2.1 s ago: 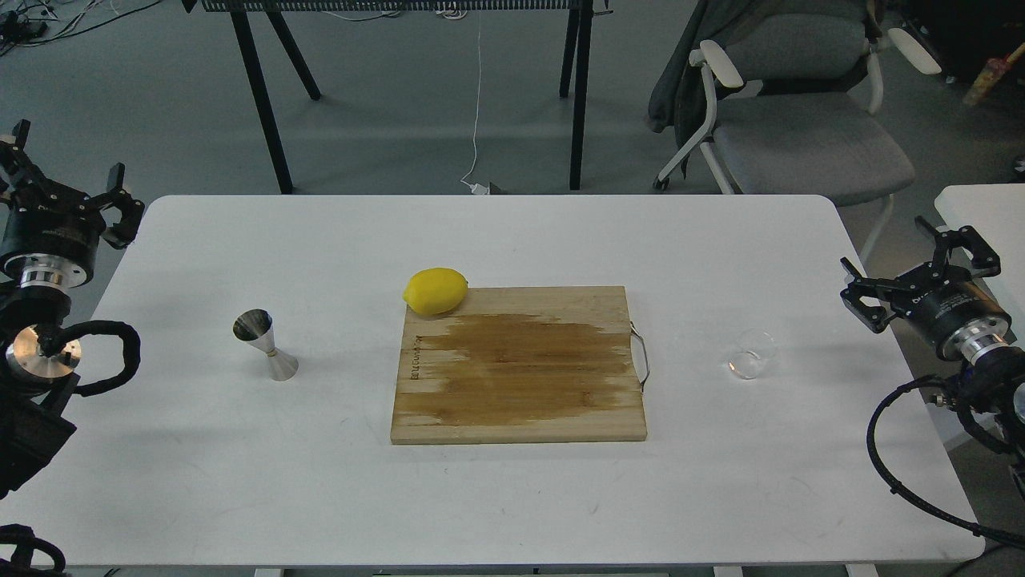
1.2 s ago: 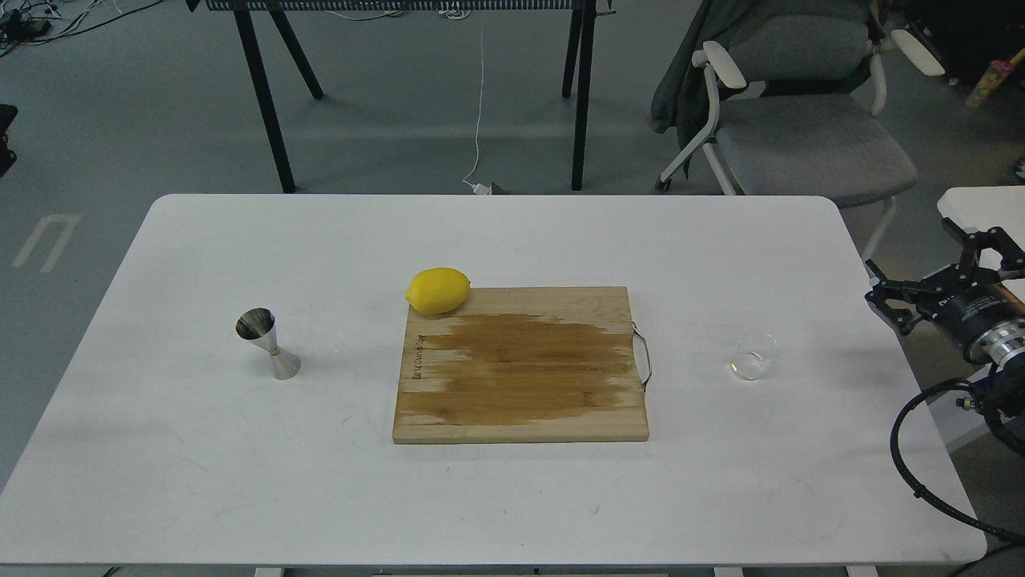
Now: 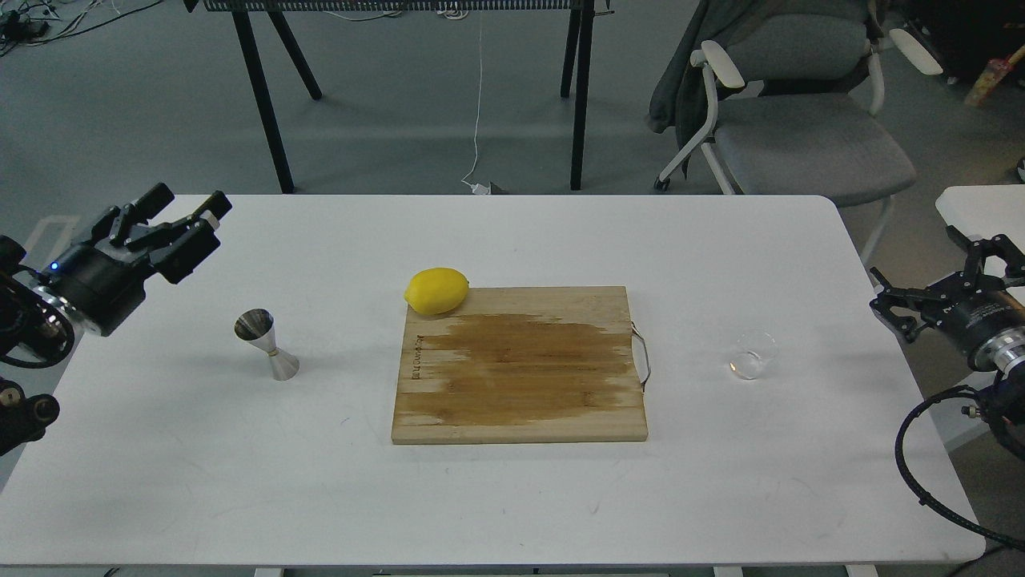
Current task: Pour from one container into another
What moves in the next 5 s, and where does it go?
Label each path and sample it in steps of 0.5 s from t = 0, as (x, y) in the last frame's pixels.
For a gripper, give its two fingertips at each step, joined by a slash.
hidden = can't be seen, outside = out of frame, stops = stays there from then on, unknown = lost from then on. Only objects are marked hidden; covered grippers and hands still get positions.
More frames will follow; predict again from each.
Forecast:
steel jigger: (266, 345) (266, 345) (266, 345) (266, 345) (266, 345) (266, 345) (282, 298) (336, 156) (508, 236) (535, 300) (514, 328)
robot's left gripper: (234, 215)/(180, 203) (219, 368)/(164, 350) (263, 392)/(211, 381) (295, 367)/(245, 357) (316, 353)/(267, 345) (318, 344)/(283, 338) (294, 328)/(291, 328) (361, 142)/(358, 141) (588, 236)/(585, 234) (547, 312)/(543, 310) (548, 325)/(538, 319)

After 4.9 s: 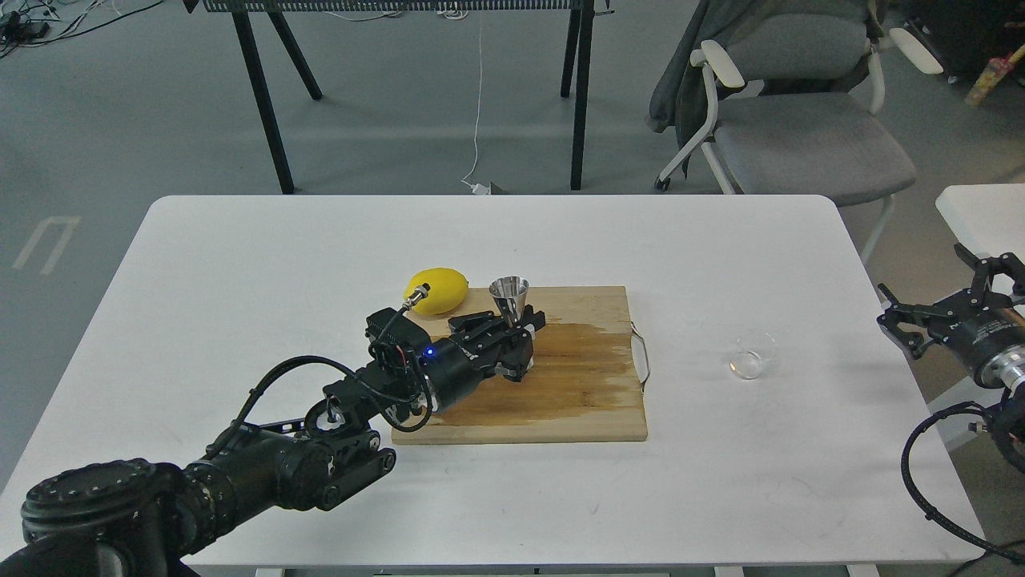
steel jigger: (514, 325) (516, 338) (517, 346) (522, 354) stops
robot's left gripper: (544, 323)/(540, 320) (552, 332)/(535, 321) (563, 344)/(525, 321) (561, 366)/(520, 341) (559, 374)/(518, 350) (557, 374)/(517, 350) (522, 375)/(482, 353) (411, 321)/(373, 308) (216, 153)/(214, 197) outside/(63, 158) (15, 147)/(86, 197)
robot's right gripper: (959, 248)/(887, 284) (963, 251)/(890, 286) (963, 253)/(891, 289) (965, 254)/(893, 290) (964, 254)/(892, 290) (964, 254)/(892, 290) (964, 254)/(892, 290) (967, 262)/(895, 298) (948, 242)/(881, 283) (961, 228)/(887, 260) (912, 321)/(849, 331)

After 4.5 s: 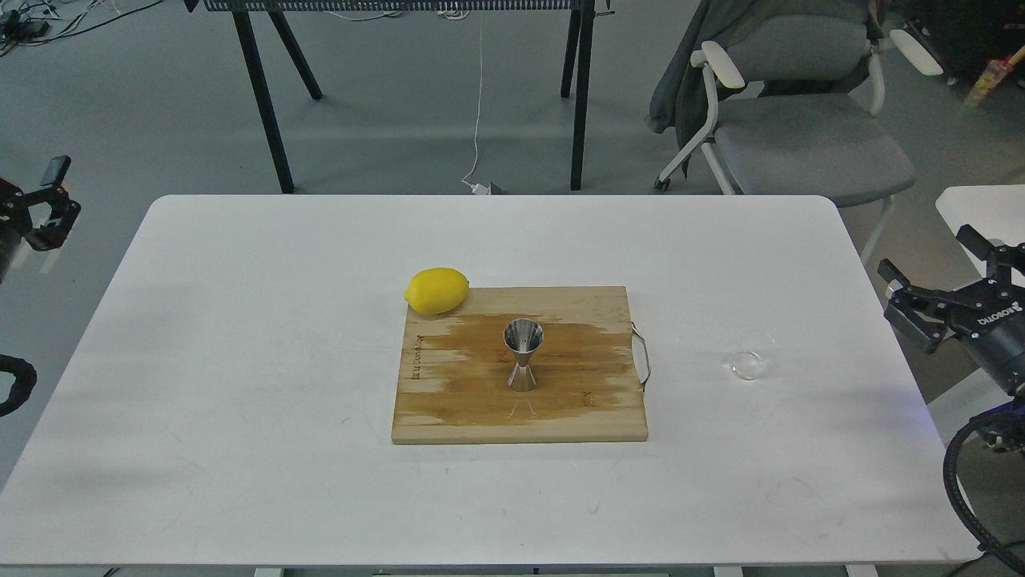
small clear glass cup: (751, 356) (751, 356) (751, 356) (751, 356) (751, 356) (751, 356) (751, 356) (751, 356) (748, 356) (743, 356) (714, 279)
robot's left gripper: outside/(69, 164) (17, 149)/(88, 198) (31, 166)/(99, 213) (26, 172)/(94, 219) (33, 177)/(100, 224) (32, 184)/(98, 230) (29, 187)/(95, 233) (28, 189)/(93, 235) (33, 198)/(97, 243) stops
robot's right gripper: (964, 235)/(890, 263) (906, 330)/(843, 340) (866, 376)/(804, 382) (819, 349)/(760, 361) (790, 360)/(733, 372) (769, 354)/(717, 367) (770, 352)/(724, 365) (770, 351)/(726, 364) (760, 352)/(730, 361) (757, 353)/(728, 362) (731, 280)/(703, 295)

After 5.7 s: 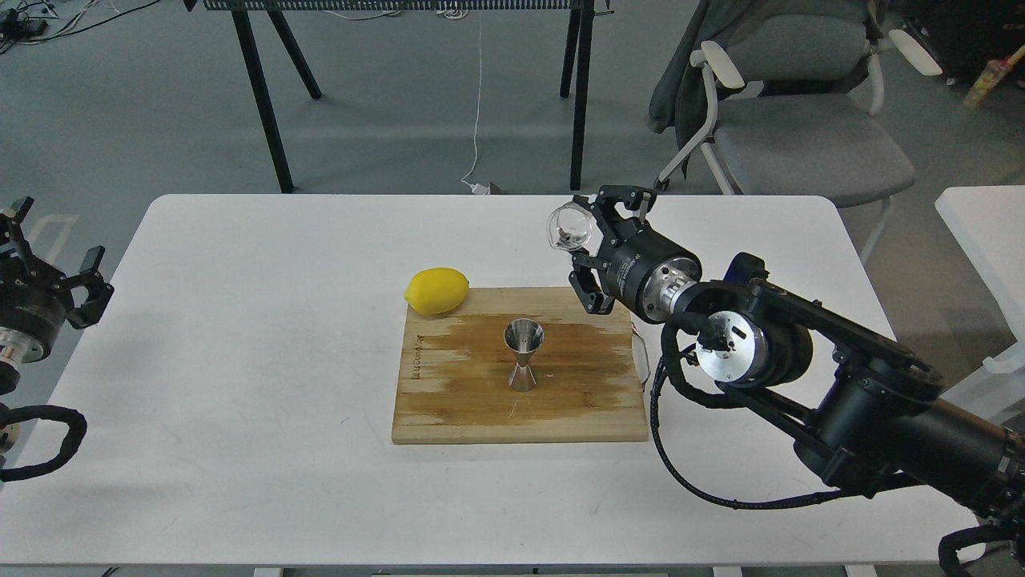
small clear glass cup: (572, 229) (546, 260) (537, 281) (538, 289) (538, 293) (536, 299) (534, 304) (531, 303) (529, 302) (524, 298) (522, 295)
robot's left gripper: (36, 205)/(99, 249) (63, 212)/(123, 256) stops
robot's right gripper: (581, 198)/(569, 232) (543, 234)/(541, 268) (531, 247)/(535, 279) (534, 257)/(542, 287) (529, 261)/(539, 289) (527, 267)/(540, 292) (524, 271)/(539, 296) (520, 272)/(537, 295) (516, 271)/(533, 293) (511, 268)/(530, 289) (505, 269)/(526, 287)

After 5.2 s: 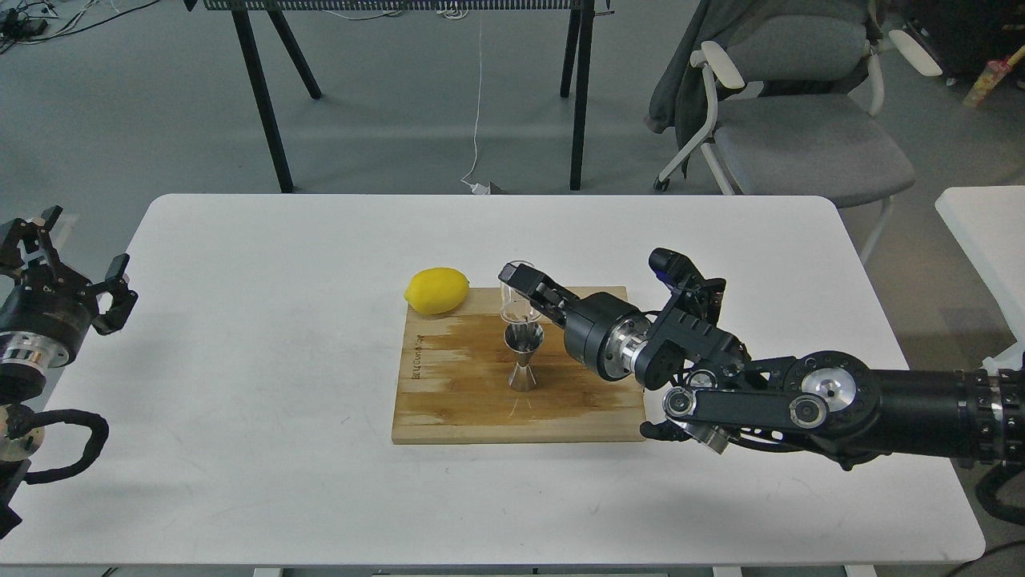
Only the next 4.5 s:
small clear glass cup: (520, 293) (519, 293) (521, 251) (689, 214) (797, 293) (805, 338) (784, 345) (768, 345) stops
robot's right gripper: (505, 270)/(526, 288) (502, 270)/(524, 287) (498, 231)/(514, 256) (692, 156)/(665, 186) (837, 292)/(801, 296) (814, 350)/(781, 349) (808, 340)/(770, 340) (800, 343)/(747, 344) (840, 321)/(774, 324) (927, 196)/(847, 227)

